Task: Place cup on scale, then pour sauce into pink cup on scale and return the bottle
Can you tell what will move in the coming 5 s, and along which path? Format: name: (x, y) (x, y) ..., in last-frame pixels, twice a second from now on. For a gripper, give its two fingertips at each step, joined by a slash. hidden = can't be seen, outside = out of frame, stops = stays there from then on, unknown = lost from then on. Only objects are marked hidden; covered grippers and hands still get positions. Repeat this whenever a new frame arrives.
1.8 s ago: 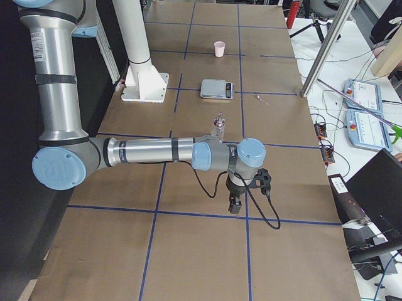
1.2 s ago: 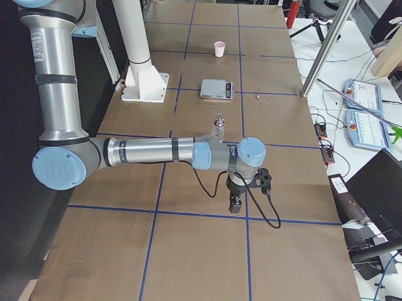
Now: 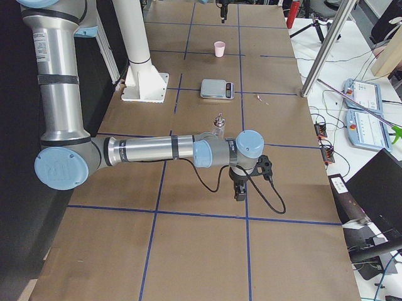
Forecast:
pink cup: (219, 49) (219, 49) (219, 49) (219, 49) (219, 49) (218, 58) (217, 69) (216, 80) stops
robot's left gripper: (225, 22)/(223, 25) (219, 37)/(219, 41) (219, 41)/(218, 45) (218, 45)/(218, 47) (218, 47)/(218, 47) (223, 50)/(223, 51) (219, 69)/(219, 69) (215, 78)/(215, 78) stops

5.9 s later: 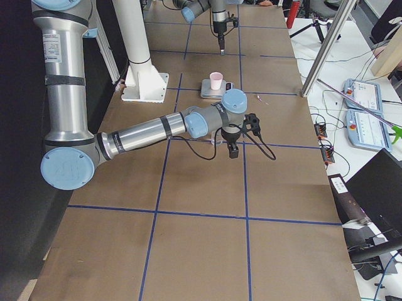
robot's left gripper: (222, 53)/(222, 57) (229, 44)/(228, 48) (235, 38)/(233, 43) (240, 31)/(238, 37) stops
robot's right gripper: (227, 139)/(232, 156) (211, 122)/(213, 139) (201, 117)/(202, 132) (201, 119)/(201, 133) (204, 121)/(204, 134) (205, 124)/(205, 136) (207, 124)/(207, 137) (211, 121)/(212, 134) (217, 122)/(218, 135) (219, 123)/(219, 136) (222, 126)/(223, 139)

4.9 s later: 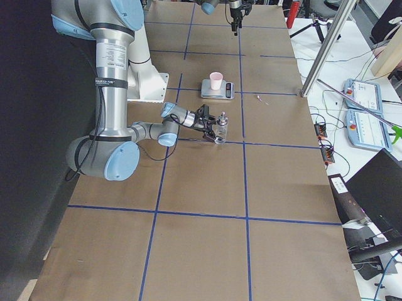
clear glass sauce bottle: (221, 129) (221, 129) (222, 129) (223, 124) (224, 116) (226, 102) (228, 88) (228, 84) (226, 83) stops
robot's right gripper: (222, 126)/(222, 139) (225, 126)/(225, 138) (225, 127)/(225, 140) (226, 128)/(227, 137) (228, 118)/(230, 126) (230, 104)/(231, 110) (232, 94)/(234, 98) (231, 93)/(234, 94) (228, 95)/(231, 92) (225, 93)/(229, 88) (226, 94)/(230, 88)

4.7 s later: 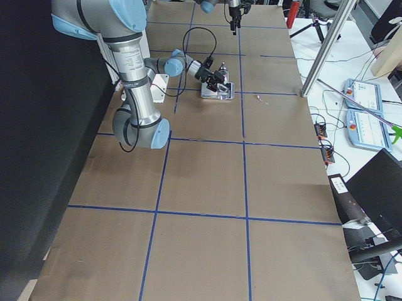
clear glass sauce bottle: (222, 82) (223, 83) (225, 85) (225, 86) (225, 85) (225, 84) (222, 81) (220, 78) (218, 88) (216, 101) (214, 111)
robot's right gripper: (225, 93)/(229, 88) (227, 94)/(231, 87) (228, 93)/(232, 84) (229, 91)/(232, 81) (229, 91)/(232, 80) (229, 90)/(233, 80) (229, 90)/(232, 82) (225, 91)/(227, 87) (223, 92)/(223, 95) (222, 104)/(220, 111) (221, 113)/(219, 121)

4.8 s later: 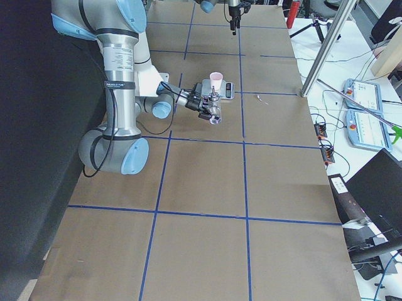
clear glass sauce bottle: (215, 108) (214, 115) (214, 118) (214, 120) (215, 122) (214, 123) stops
robot's right gripper: (221, 111)/(219, 119) (220, 117)/(218, 125) (219, 121)/(217, 129) (219, 122)/(217, 130) (220, 124)/(218, 132) (220, 125)/(218, 133) (220, 127)/(218, 135) (220, 126)/(217, 136) (219, 124)/(216, 136) (214, 120)/(211, 132) (206, 123)/(204, 135)

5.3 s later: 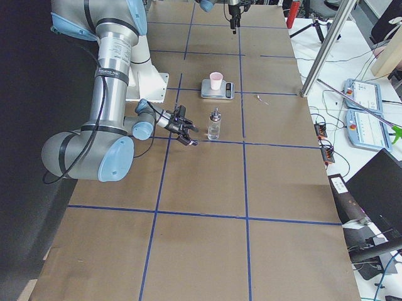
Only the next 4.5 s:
robot's left gripper: (238, 29)/(235, 35) (238, 29)/(234, 35) (238, 29)/(234, 36) (238, 29)/(234, 36) (239, 25)/(235, 31) (245, 11)/(240, 16) outside/(239, 5) outside/(228, 2) stops
robot's right gripper: (199, 132)/(197, 144) (197, 145)/(195, 157) (207, 152)/(208, 165) (227, 155)/(230, 167) (248, 151)/(254, 164) (251, 160)/(260, 175) (242, 185)/(251, 203) (237, 193)/(244, 213) (236, 196)/(243, 217) (235, 196)/(241, 217)

